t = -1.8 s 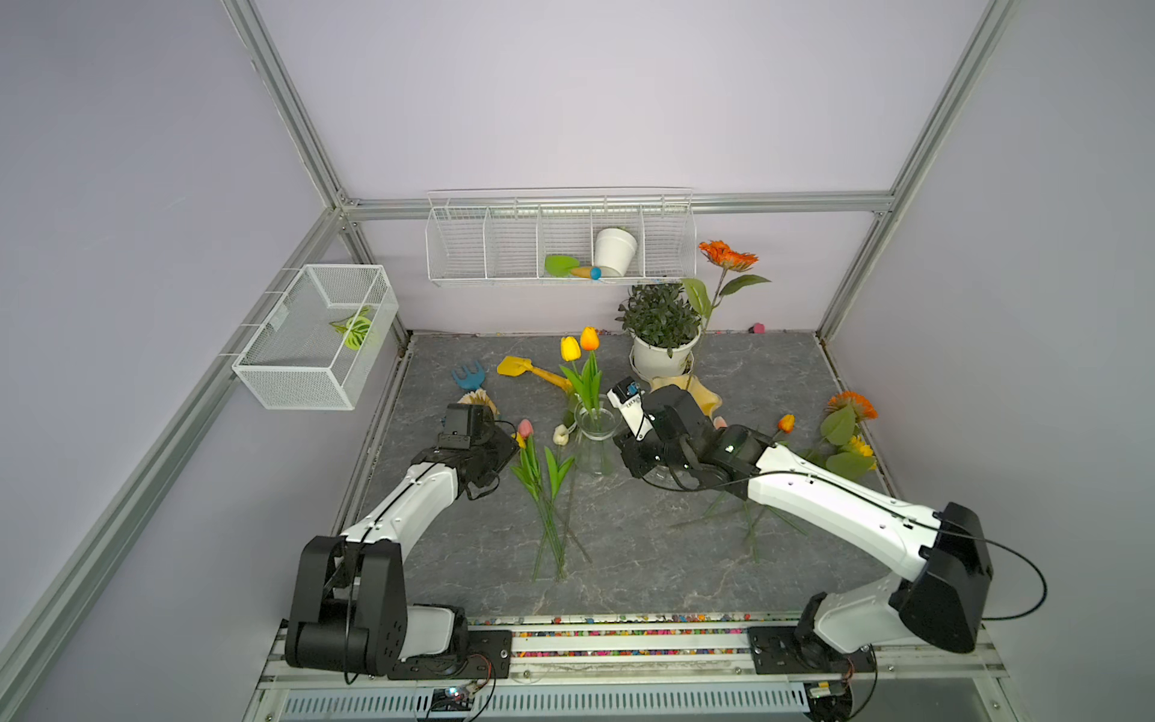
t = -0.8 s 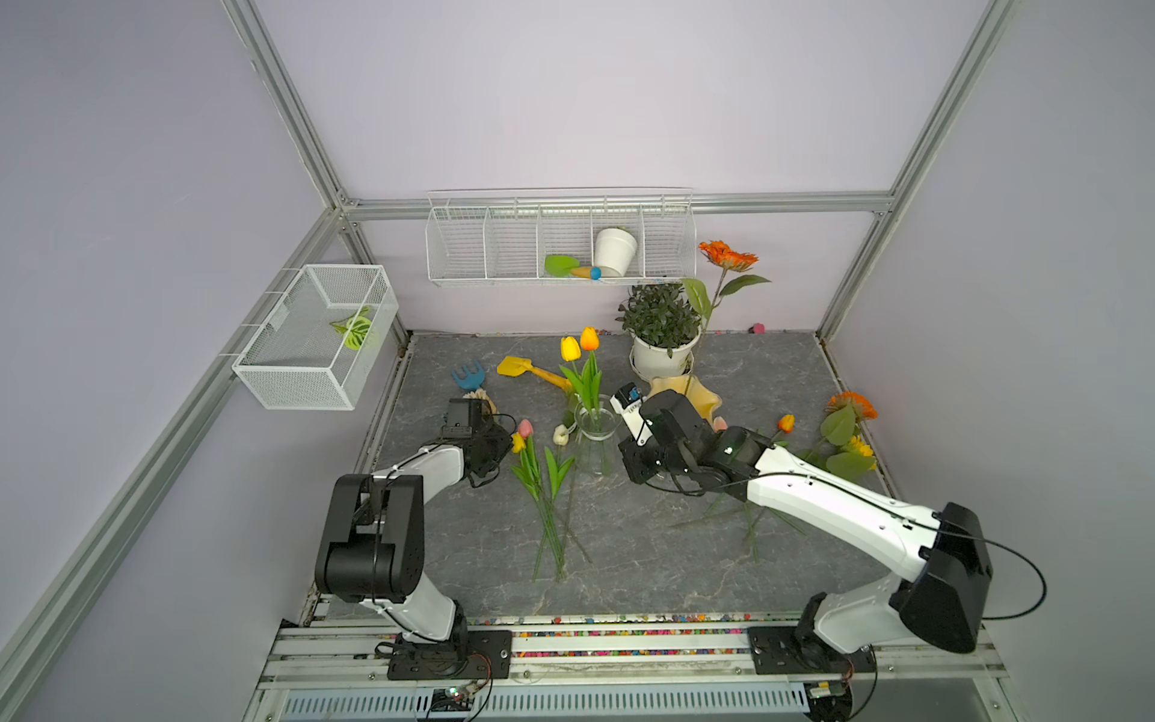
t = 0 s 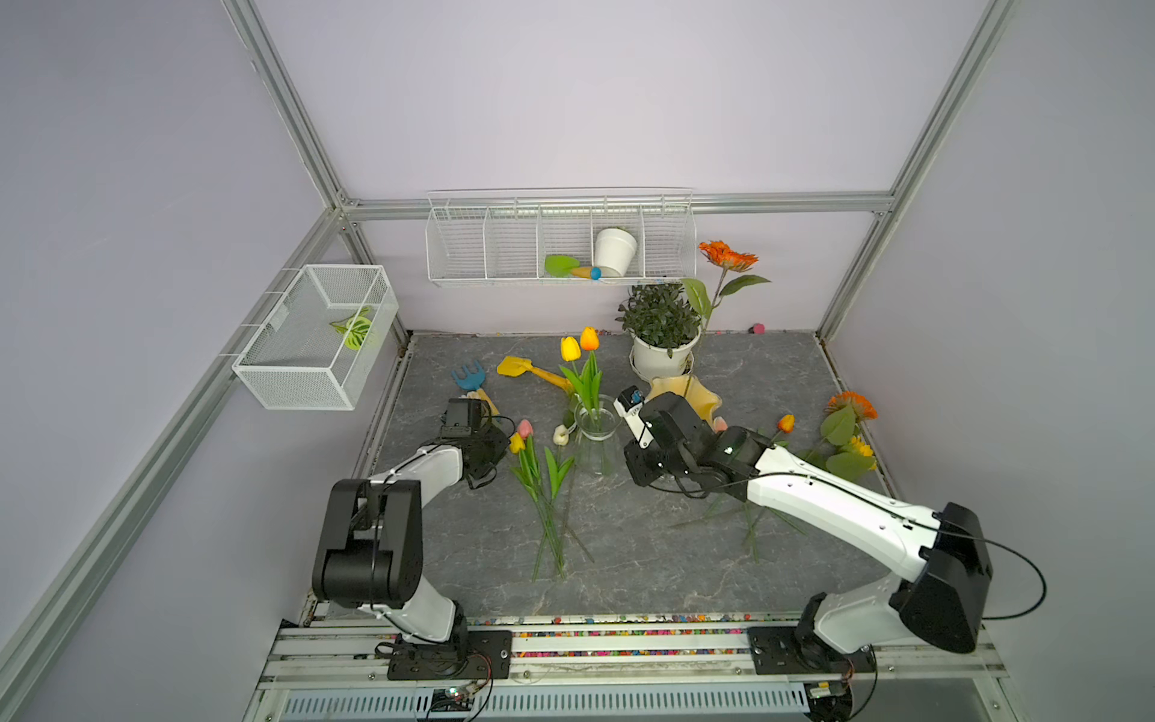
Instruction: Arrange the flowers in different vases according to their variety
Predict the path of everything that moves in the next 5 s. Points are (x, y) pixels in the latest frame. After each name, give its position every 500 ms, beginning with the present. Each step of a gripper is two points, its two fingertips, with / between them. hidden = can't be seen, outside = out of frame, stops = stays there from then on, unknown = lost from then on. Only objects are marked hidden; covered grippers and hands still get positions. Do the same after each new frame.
cream sunflower: (502, 451) (433, 361) (491, 285) (628, 220) (649, 268) (671, 315) (656, 332) (633, 341) (616, 351) (601, 362) (587, 372)
robot's left gripper: (500, 449)/(502, 447) (452, 371)/(455, 369) (507, 310)/(510, 311) (634, 255)/(636, 258) (681, 273)/(683, 275) (674, 323)/(692, 338) (671, 352)/(706, 374) (652, 388)/(693, 403) (664, 409)/(707, 426) (657, 413)/(701, 432) (680, 397)/(720, 421)
robot's right gripper: (626, 446)/(627, 446) (676, 447)/(677, 446) (726, 454)/(728, 454) (739, 473)/(740, 473) (743, 479)/(744, 479) (757, 477)/(777, 485) (782, 476)/(803, 488) (785, 464)/(802, 474) (791, 469)/(805, 478) (788, 467)/(799, 474) (789, 469)/(791, 471)

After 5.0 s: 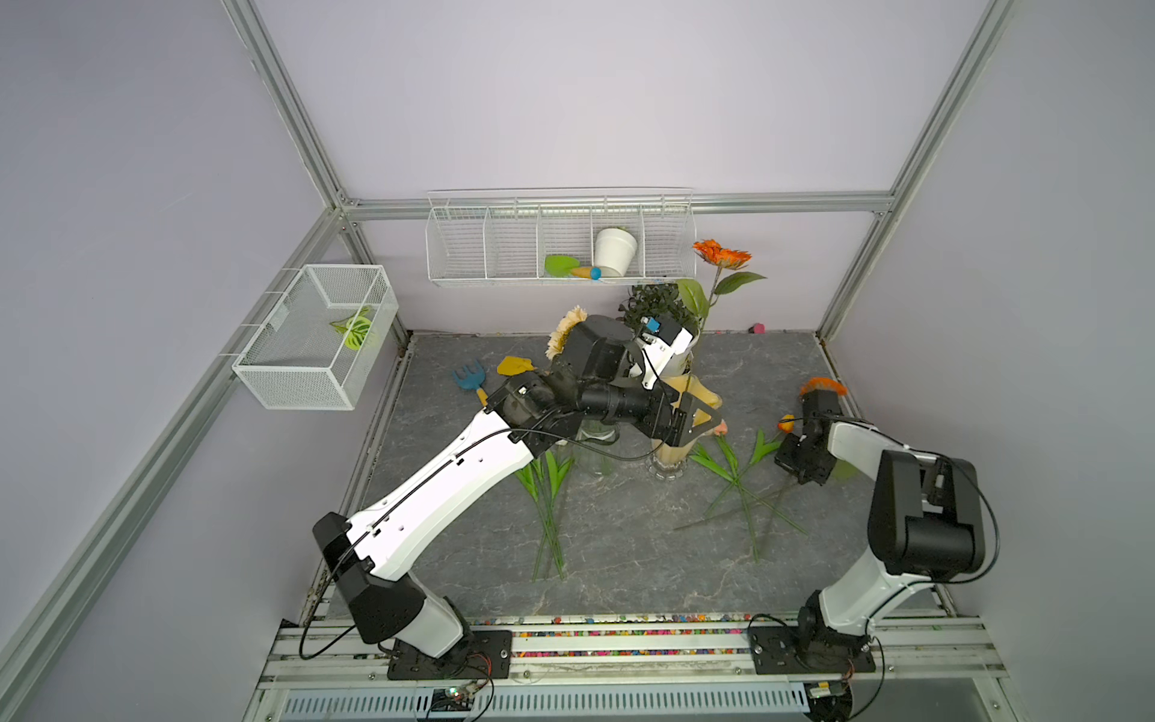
orange gerbera: (803, 444) (838, 365) (874, 287) (816, 282) (736, 296) (656, 319) (644, 329) stops
robot's left gripper: (680, 397)/(720, 421) (696, 363)/(735, 396) (588, 321)/(641, 361) (495, 386)/(551, 381) (496, 455)/(526, 429) (511, 468)/(530, 444) (524, 486)/(535, 471) (534, 507)/(545, 494) stops
robot's right gripper: (789, 469)/(791, 471) (803, 443)/(805, 445) (828, 364)/(830, 365) (773, 286)/(775, 286) (679, 302)/(682, 301) (660, 346)/(682, 340) (692, 369)/(717, 361) (713, 407)/(733, 400) (715, 417)/(733, 412) stops

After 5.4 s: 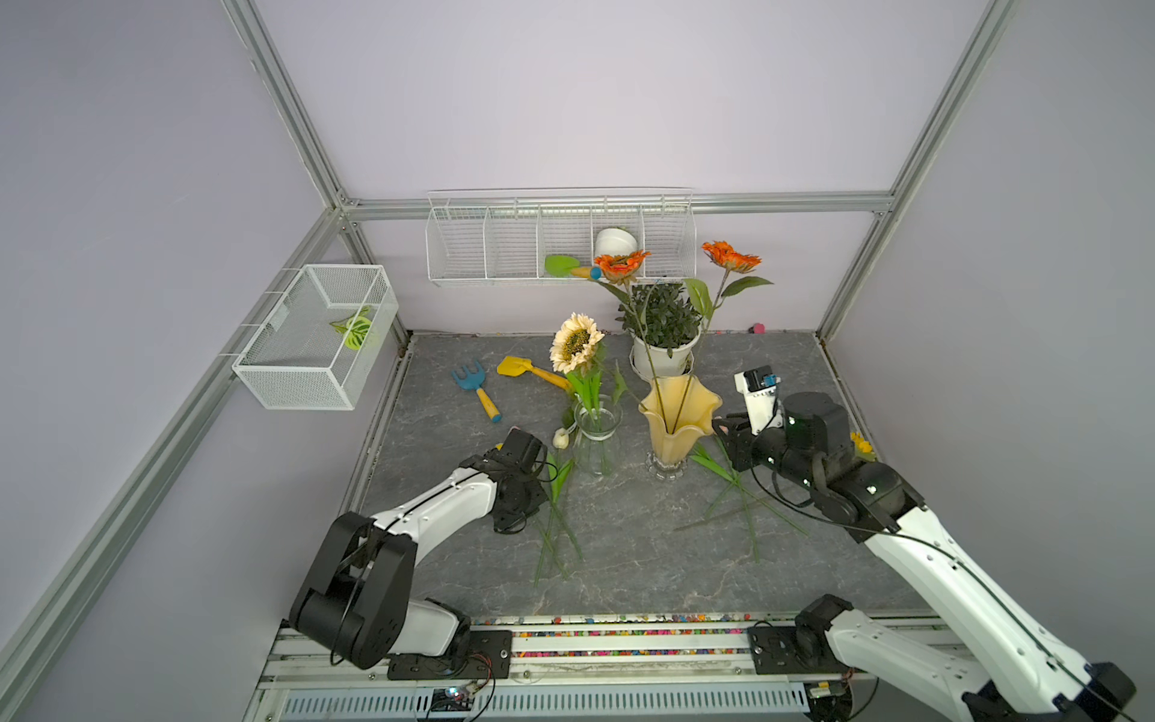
yellow tulip: (536, 489) (520, 462) (493, 361) (520, 324) (543, 340) (558, 366) (574, 392) (581, 401) stops
robot's left gripper: (528, 511)/(531, 509) (507, 474)/(510, 473) (495, 375)/(498, 374) (540, 330)/(542, 329) (555, 346)/(558, 345) (574, 380)/(593, 380) (558, 405)/(599, 403) (539, 443)/(582, 444) (560, 447)/(605, 459) stops
robot's right gripper: (714, 422)/(728, 418) (715, 421)/(727, 419) (724, 447)/(742, 448) (726, 452)/(744, 454) (724, 454)/(742, 457) (720, 455)/(742, 458) (720, 455)/(744, 458) (746, 453)/(768, 467) (737, 446)/(756, 461) (742, 456)/(753, 463) (750, 455)/(752, 456)

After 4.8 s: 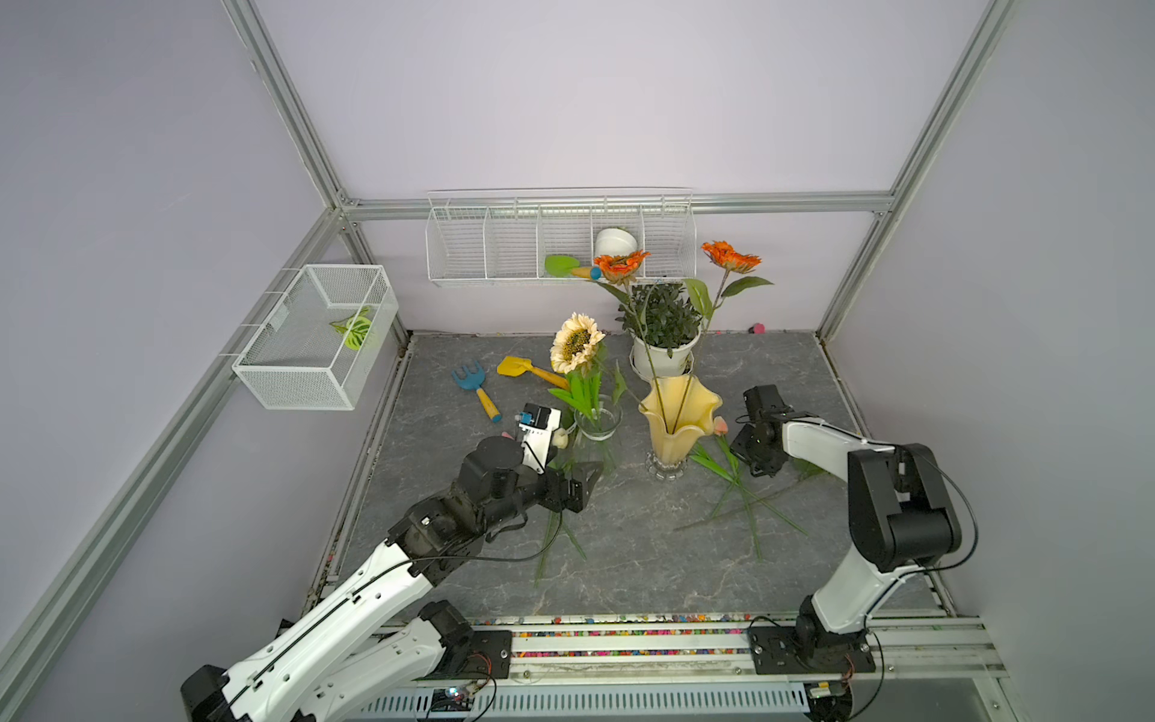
orange tulip: (754, 460) (786, 414) (767, 389) (662, 429) (563, 461) (533, 393) (518, 367) (532, 383) (553, 397) (563, 404) (567, 406)
robot's left gripper: (557, 449)/(601, 466) (551, 461)/(596, 465) (535, 501)/(572, 484) (533, 500)/(563, 478) (527, 496)/(556, 474) (524, 497)/(552, 474) (521, 500)/(548, 478) (519, 496)/(544, 475) (519, 496)/(544, 475) (518, 521)/(545, 492) (524, 510)/(548, 484)
robot's right gripper: (747, 457)/(749, 458) (777, 413)/(779, 414) (810, 380)/(812, 379) (688, 440)/(690, 438) (579, 467)/(580, 465) (545, 401)/(547, 399) (532, 369)/(533, 367) (547, 375)/(549, 373) (561, 395)/(589, 366) (573, 430)/(595, 398) (589, 472)/(599, 448)

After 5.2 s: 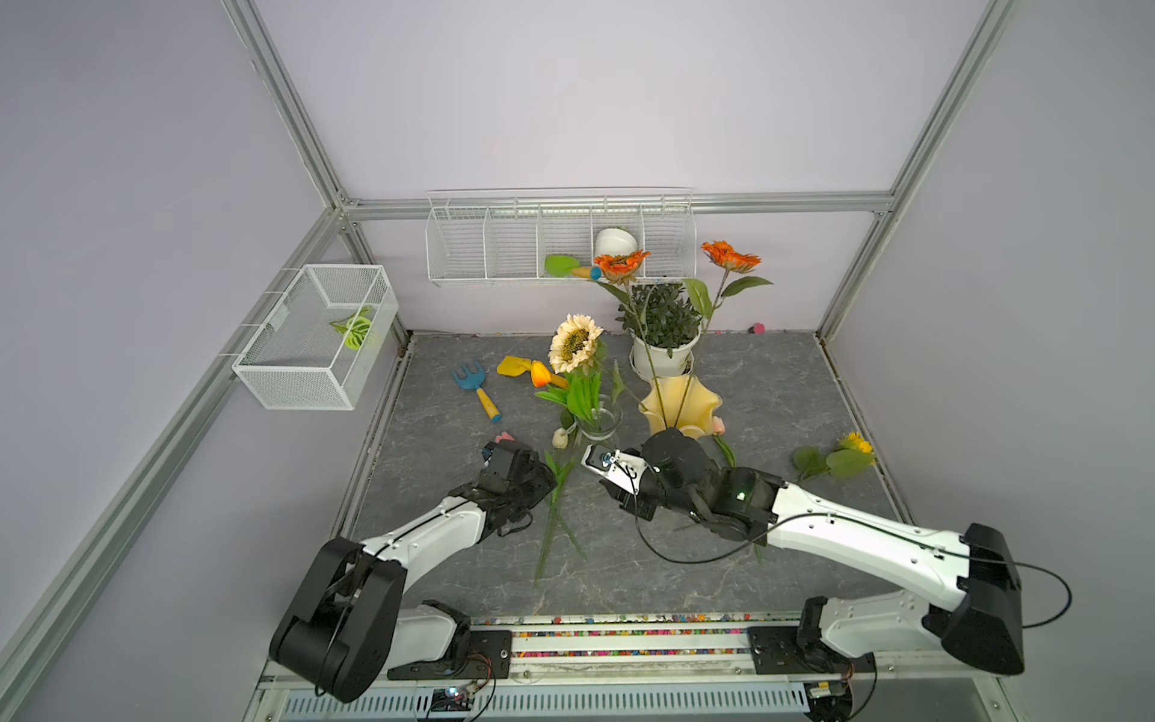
pink tulip: (538, 487) (538, 487) (538, 487) (522, 487) (487, 464) (472, 396) (540, 374) (543, 360) (536, 355) (548, 362) (569, 378)
robot's left gripper: (530, 497)/(553, 475) (541, 495)/(555, 481) (538, 503)/(545, 495) (544, 492)/(545, 490) (498, 481)/(500, 480) (476, 407)/(478, 407) (556, 404)/(558, 406) (561, 378)/(564, 378) (550, 360)/(552, 361) (560, 367)/(562, 367) (583, 387)/(589, 389)
robot's right gripper: (600, 478)/(609, 458) (624, 479)/(629, 472) (634, 477)/(636, 473) (645, 480)/(647, 476) (659, 496)/(661, 493) (686, 499)/(687, 496) (687, 497)/(689, 494) (689, 497)/(690, 495) (685, 496)/(686, 495) stops

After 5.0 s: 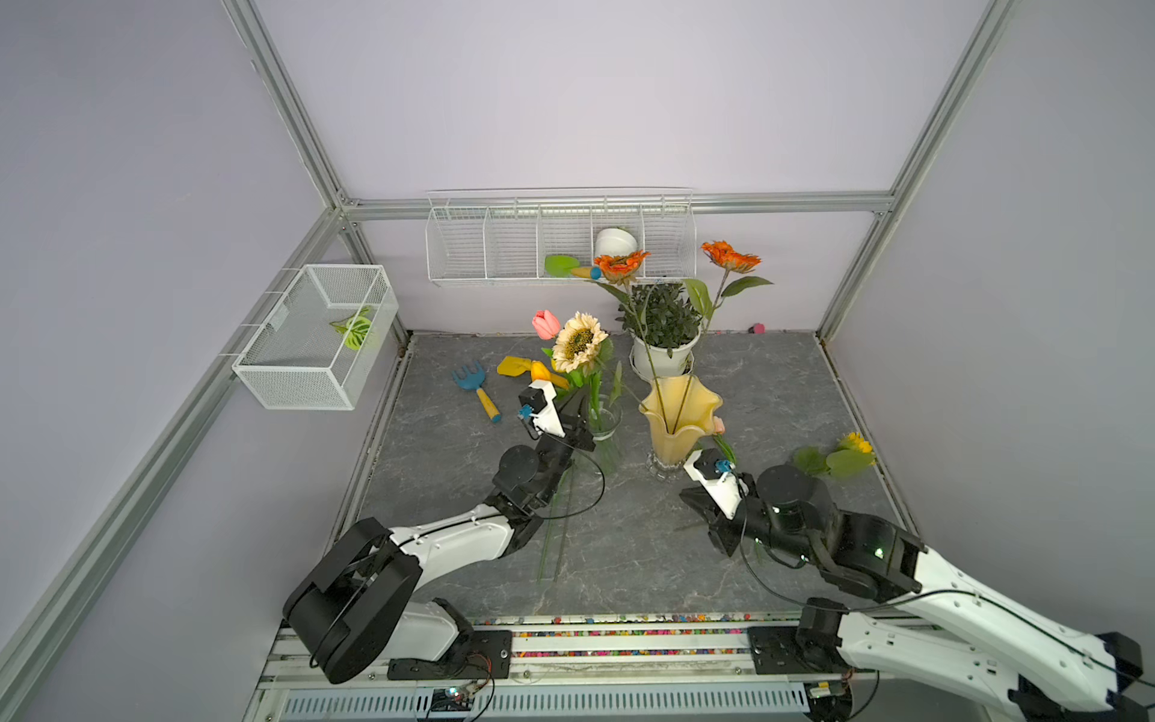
pink tulip: (568, 374) (574, 412) stops
pale pink tulip: (736, 478) (736, 478) (736, 478) (736, 478) (736, 478) (736, 478) (737, 476) (748, 451) (746, 411) (624, 454) (585, 430)
robot's left gripper: (584, 386)/(588, 387) (558, 395)/(602, 399) (547, 439)/(592, 438) (503, 468)/(551, 463) (498, 468)/(546, 463) (499, 467)/(548, 462) (494, 466)/(543, 461) (491, 469)/(540, 463) (511, 503)/(551, 489) (514, 503)/(543, 484) (521, 503)/(551, 485)
robot's right gripper: (680, 495)/(682, 492) (681, 495)/(684, 490) (688, 493)/(697, 484) (745, 462)/(756, 462) (732, 488)/(740, 489) (736, 496)/(746, 498) (735, 495)/(741, 496) (753, 467)/(755, 468) (750, 443)/(752, 442) (629, 496)/(630, 493) (597, 425)/(599, 423)

